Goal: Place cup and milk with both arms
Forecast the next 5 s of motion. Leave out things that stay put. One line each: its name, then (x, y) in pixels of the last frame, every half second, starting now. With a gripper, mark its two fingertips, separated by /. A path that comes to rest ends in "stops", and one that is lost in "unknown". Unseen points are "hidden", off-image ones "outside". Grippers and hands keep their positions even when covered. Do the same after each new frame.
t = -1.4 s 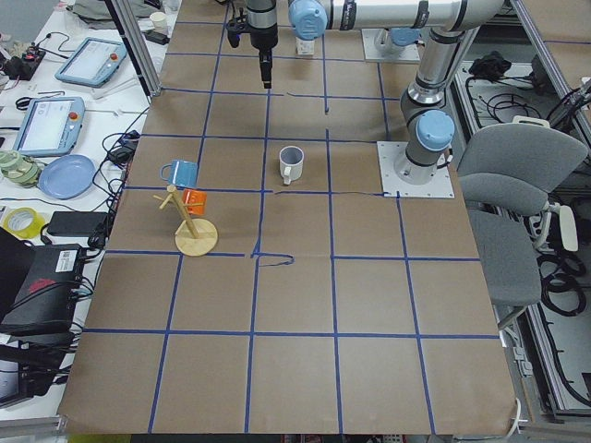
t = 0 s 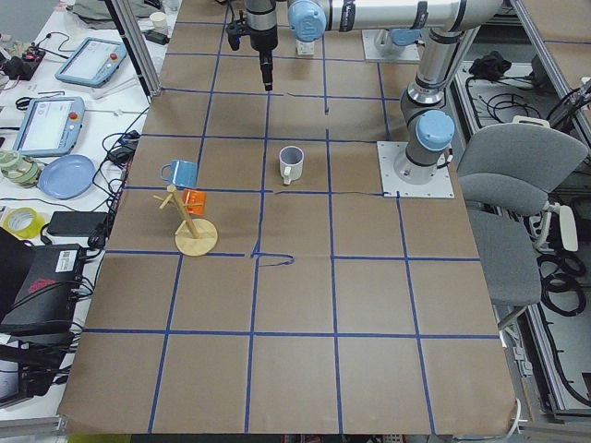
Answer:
white mug: (291, 163) (291, 163) (291, 163) (291, 163) (291, 163) (291, 163) (291, 163) (291, 163) (279, 159) (264, 137) (249, 107)
robot's left gripper: (270, 91)/(268, 72) (272, 107)/(269, 89) (285, 145)/(275, 127) (299, 161)/(287, 144) (304, 165)/(292, 149) (306, 170)/(292, 155) (305, 175)/(293, 160) (301, 172)/(297, 167) (292, 165)/(291, 164) (272, 142)/(271, 141) (259, 107)/(258, 107)

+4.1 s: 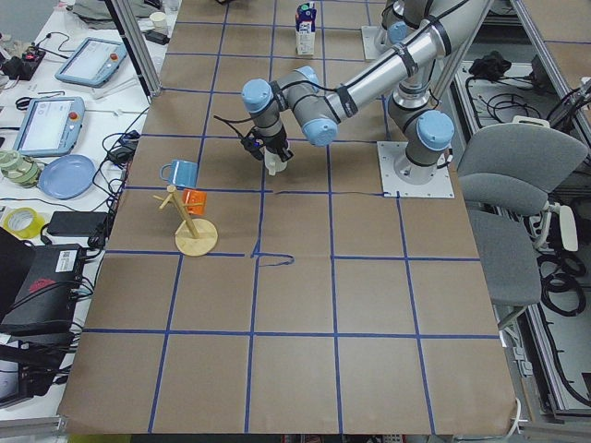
white mug: (275, 158) (260, 128) (246, 99) (250, 94) (253, 89) stops
blue and white milk carton: (306, 30) (306, 30) (306, 30) (306, 30) (306, 30) (304, 29) (296, 26) (285, 29) (265, 39) (252, 49) (250, 58)
robot's left gripper: (285, 160)/(285, 160) (268, 132)/(267, 131) (257, 100)/(256, 99) (257, 88)/(256, 87) (264, 86)/(263, 86) (268, 85)/(257, 78) (250, 82)/(236, 66) (239, 94)/(230, 76) (243, 94)/(235, 75) (246, 95)/(241, 76) (253, 96)/(251, 77)
robot's right gripper: outside outside outside (302, 8)/outside (307, 13)/(305, 1) (308, 17)/(307, 8) (305, 13)/(305, 8) (283, 5)/(283, 1) (260, 9)/(261, 5) (254, 33)/(256, 28) (255, 44)/(256, 39)

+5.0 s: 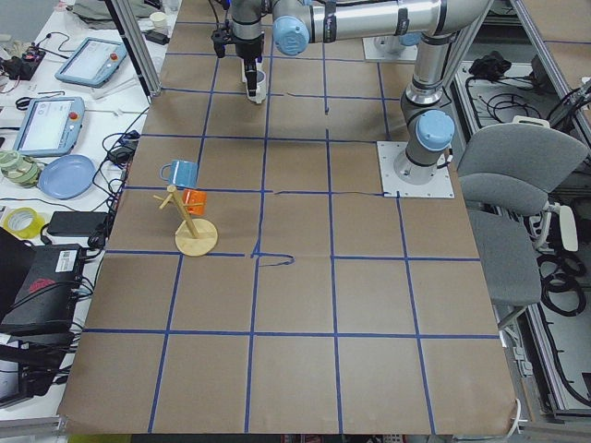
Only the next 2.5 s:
robot's left gripper: (253, 96)/(250, 77) (266, 94)/(264, 76) (269, 95)/(267, 76) (269, 93)/(267, 75) (273, 90)/(270, 71) (273, 88)/(272, 69)
robot's right gripper: (255, 44)/(256, 38) (256, 46)/(257, 38) (255, 24)/(257, 9) outside outside outside

